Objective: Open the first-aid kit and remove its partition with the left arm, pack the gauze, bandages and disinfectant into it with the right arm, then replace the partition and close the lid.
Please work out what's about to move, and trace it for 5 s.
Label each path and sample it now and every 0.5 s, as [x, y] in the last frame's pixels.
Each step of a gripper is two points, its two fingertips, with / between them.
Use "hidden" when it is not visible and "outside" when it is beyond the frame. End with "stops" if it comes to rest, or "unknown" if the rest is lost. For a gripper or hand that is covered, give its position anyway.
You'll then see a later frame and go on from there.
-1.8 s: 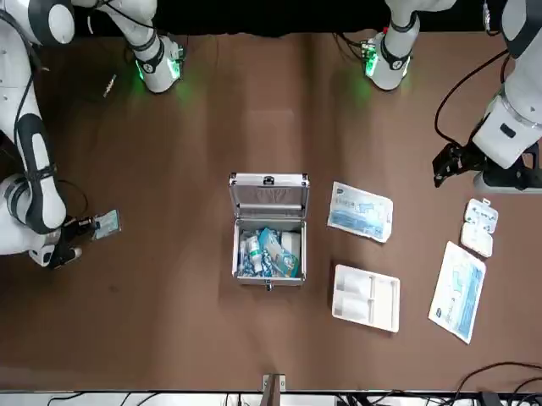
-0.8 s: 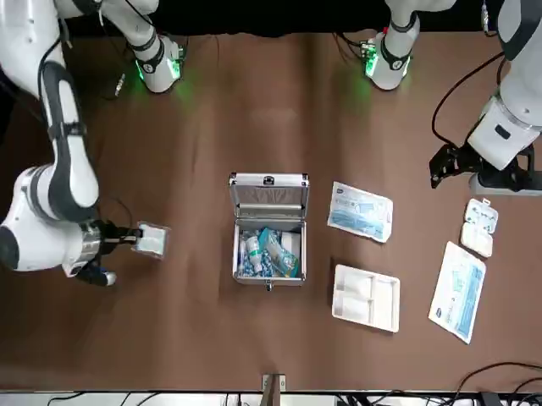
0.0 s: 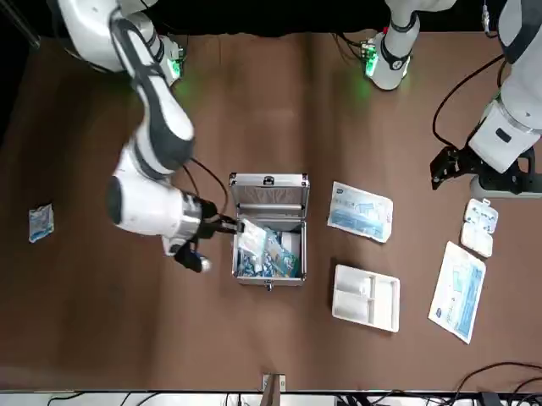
white gauze packet: [252, 239] [260, 244] [268, 250] [274, 256] stops
left gripper: [243, 225]/[241, 229] [252, 231]/[250, 235] [261, 237]/[259, 241] [268, 243]/[267, 248] [248, 256]/[246, 262] [176, 257]/[174, 264] [109, 244]/[108, 250] [70, 228]/[71, 234] [56, 214]/[59, 222] [51, 209]/[54, 218] [51, 210]/[54, 218]
right gripper: [432, 184]/[434, 189] [431, 184]/[434, 189] [431, 184]/[433, 189] [432, 184]/[434, 190] [440, 185]/[442, 191] [443, 186]/[446, 192] [445, 185]/[447, 191] [446, 185]/[448, 190] [444, 185]/[446, 191] stops

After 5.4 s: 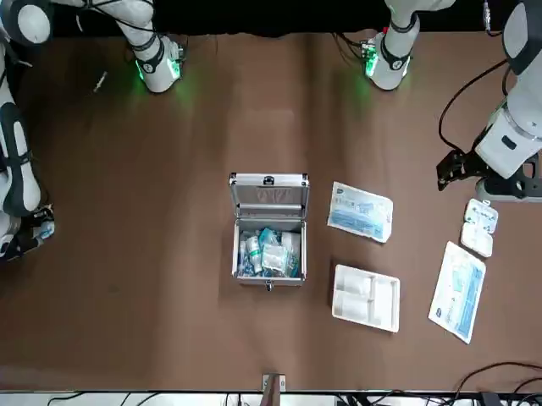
blue and white bandage packet: [42, 222] [44, 225] [58, 223] [125, 224] [210, 230] [261, 239] [274, 246] [274, 251] stops
left gripper: [51, 211]/[53, 218] [48, 216]/[50, 221] [60, 218]/[61, 222] [126, 223]/[125, 227] [211, 228]/[209, 233] [265, 228]/[263, 233] [279, 233]/[274, 237] [282, 236]/[268, 239] [270, 245]/[264, 253] [227, 256]/[224, 265] [144, 242]/[142, 250]

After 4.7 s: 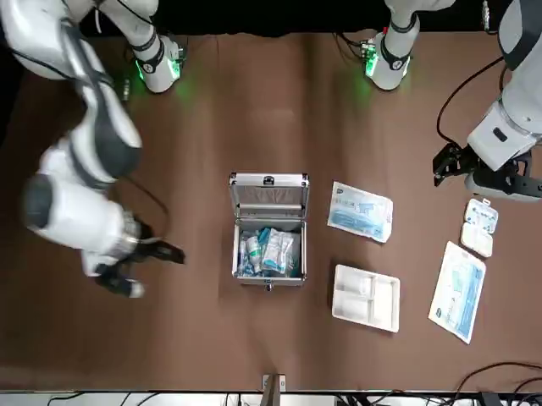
left gripper: [185, 254]/[183, 262] [113, 232]/[111, 239] [101, 216]/[99, 223] [82, 195]/[80, 204] [73, 183]/[70, 192] [73, 179]/[70, 186] [74, 170]/[72, 178] [69, 163]/[67, 171] [66, 161]/[63, 168] [62, 160]/[60, 168] [59, 160]/[56, 168]
right gripper: [434, 180]/[437, 186] [430, 180]/[432, 186] [425, 196]/[428, 201] [412, 233]/[415, 239] [381, 263]/[388, 267] [361, 270]/[373, 274] [358, 275]/[373, 278] [357, 280]/[372, 284] [363, 285]/[377, 289] [367, 288]/[374, 289] [369, 288]/[374, 289]

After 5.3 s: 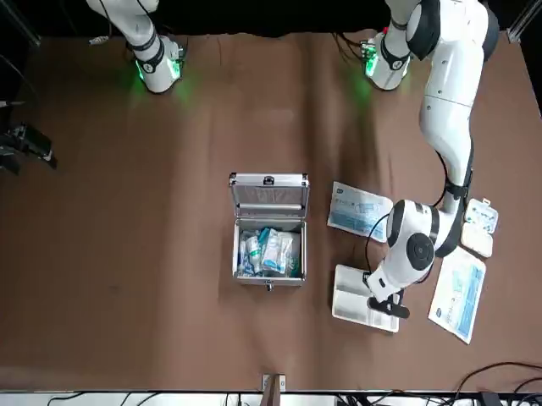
white plastic partition tray: [366, 298] [366, 299] [374, 291] [379, 279] [358, 259] [325, 242] [295, 233] [281, 244] [276, 247] [274, 246] [272, 244]
left gripper: [57, 161]/[54, 168] [56, 159]/[53, 167] [57, 159]/[54, 167] [58, 159]/[55, 167] [60, 159]/[57, 167] [61, 159]/[59, 167] [64, 159]/[61, 167] [67, 159]/[65, 166] [70, 159]/[68, 166] [71, 159]/[69, 166] [75, 158]/[73, 166]
right gripper: [370, 288]/[373, 288] [370, 288]/[373, 289] [378, 280]/[381, 280] [382, 267]/[385, 267] [361, 246]/[365, 247] [328, 230]/[332, 230] [299, 222]/[302, 223] [285, 233]/[289, 234] [281, 236]/[284, 237] stops

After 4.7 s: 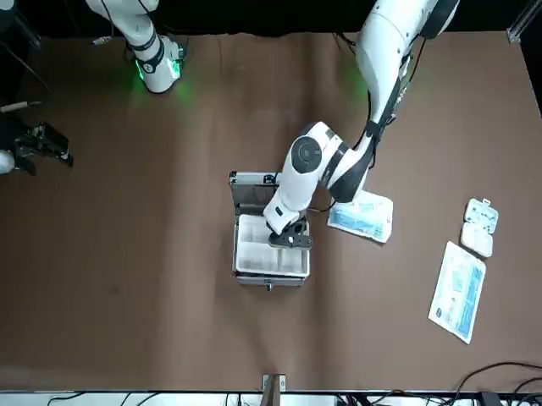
left gripper: [73, 158]/[71, 166] [75, 158]/[74, 166] [79, 165]/[76, 172] [83, 172]/[81, 179] [85, 174]/[82, 182] stops

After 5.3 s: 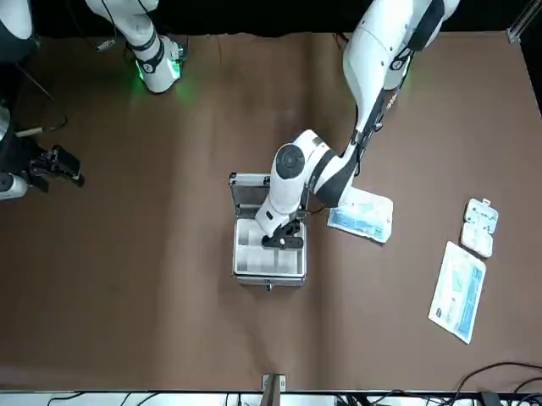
left gripper: [84, 178]/[81, 186] [67, 184]/[64, 193] [62, 183]/[59, 190] [61, 183]/[60, 190] [62, 183]/[60, 190] [64, 183]/[62, 191] [66, 184]/[63, 191] [65, 184]/[63, 192] [65, 184]/[62, 192] [72, 183]/[70, 191] [81, 182]/[80, 189]
right gripper: [274, 238]/[278, 239] [274, 238]/[278, 239] [272, 237]/[280, 238] [270, 237]/[282, 238] [271, 237]/[284, 238] [276, 233]/[289, 234] [283, 220]/[297, 221] [286, 190]/[300, 191] [290, 160]/[304, 161] [283, 142]/[297, 144] [272, 140]/[286, 143]

